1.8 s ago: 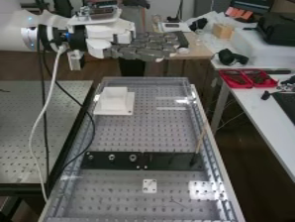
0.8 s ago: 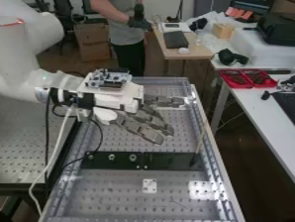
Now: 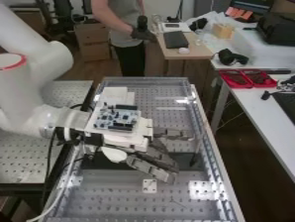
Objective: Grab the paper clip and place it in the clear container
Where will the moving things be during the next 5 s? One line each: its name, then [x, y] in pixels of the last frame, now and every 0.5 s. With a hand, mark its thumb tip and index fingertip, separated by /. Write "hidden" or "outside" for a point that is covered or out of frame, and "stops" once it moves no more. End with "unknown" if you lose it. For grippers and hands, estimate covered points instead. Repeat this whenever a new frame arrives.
five-fingered robot hand: [150, 152]/[194, 137] [153, 164]/[195, 149] [154, 168]/[195, 155] [155, 172]/[196, 159] [155, 174]/[195, 160] [156, 175]/[195, 161] [156, 177]/[194, 163] [156, 179]/[193, 164] [156, 180]/[193, 164] [157, 178]/[194, 161] [158, 173]/[194, 155]
human hand, in black glove on the left: [152, 36]/[157, 40] [152, 40]/[159, 43] [152, 41]/[159, 44] [153, 43]/[159, 45] [153, 43]/[159, 45] [153, 44]/[159, 46] [153, 45]/[159, 47] [153, 47]/[159, 48] [153, 47]/[159, 48] [153, 45]/[159, 46] [153, 41]/[159, 43]

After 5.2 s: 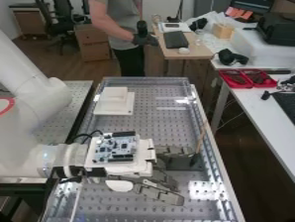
five-fingered robot hand: [159, 171]/[195, 153] [155, 120]/[187, 102] [150, 69]/[179, 52] [153, 56]/[178, 39] [160, 69]/[181, 51] [163, 76]/[184, 57] [167, 82]/[187, 64] [168, 83]/[188, 64] [160, 57]/[182, 41] [145, 35]/[176, 22] [129, 26]/[171, 12]
human hand, in black glove on the left: [153, 39]/[159, 42] [152, 25]/[158, 26] [150, 11]/[156, 11] [152, 12]/[158, 11] [156, 23]/[161, 21] [156, 24]/[161, 23] [156, 25]/[162, 25] [157, 26]/[162, 26] outside outside outside

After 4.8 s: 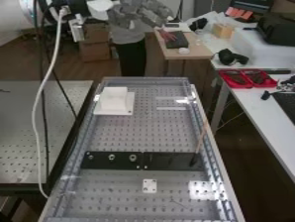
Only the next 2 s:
five-fingered robot hand: [130, 26]/[171, 12] [128, 26]/[171, 12] [127, 26]/[170, 11] [125, 26]/[169, 12] [124, 29]/[169, 14]

